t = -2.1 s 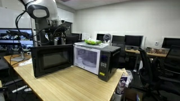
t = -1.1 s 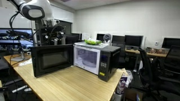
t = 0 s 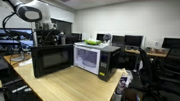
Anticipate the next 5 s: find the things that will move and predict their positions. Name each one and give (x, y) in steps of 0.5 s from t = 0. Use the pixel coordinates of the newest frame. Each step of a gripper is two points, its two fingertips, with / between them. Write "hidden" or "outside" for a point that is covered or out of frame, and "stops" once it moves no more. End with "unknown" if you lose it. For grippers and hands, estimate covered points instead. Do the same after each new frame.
black microwave door: (53, 60) (56, 62) (62, 64) (68, 64) (75, 65) (78, 63) (78, 63) (79, 63) (82, 62) stops
gripper: (54, 47)/(44, 48) (58, 48)/(47, 49) (60, 50)/(49, 51) (64, 53)/(53, 53) (72, 53)/(61, 51) (78, 46)/(68, 44) (72, 53)/(62, 49) (77, 55)/(68, 51) (83, 46)/(74, 43) (79, 48)/(71, 44) (80, 50)/(72, 46)

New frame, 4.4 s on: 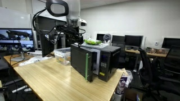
black microwave door: (82, 62) (82, 61) (83, 61) (83, 61) (84, 60) (83, 61) (73, 64) (61, 64) (58, 63) stops
gripper: (79, 48)/(70, 44) (80, 49)/(72, 45) (81, 55)/(74, 50) (86, 51)/(79, 47) (86, 49)/(79, 45) (87, 48)/(81, 44) (90, 36)/(84, 33) (81, 43)/(74, 40) (76, 43)/(68, 42) (79, 36)/(70, 35) (71, 36)/(62, 35)

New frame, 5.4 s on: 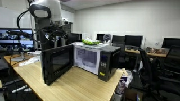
black microwave door: (58, 63) (58, 63) (60, 63) (64, 64) (70, 64) (75, 64) (80, 63) (82, 62) (82, 62) stops
gripper: (65, 42)/(56, 41) (58, 50)/(49, 49) (56, 55)/(46, 53) (58, 59)/(49, 56) (64, 60)/(55, 57) (68, 61)/(59, 57) (77, 60)/(69, 56) (81, 57)/(73, 53) (75, 61)/(68, 56) (76, 62)/(68, 57) (81, 59)/(74, 54)

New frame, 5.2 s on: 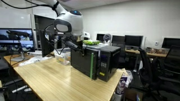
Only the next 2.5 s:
gripper: (83, 56)/(76, 52) (83, 57)/(77, 52) (85, 57)/(79, 52) (86, 57)/(80, 52) (87, 56)/(81, 51) (87, 56)/(81, 51)

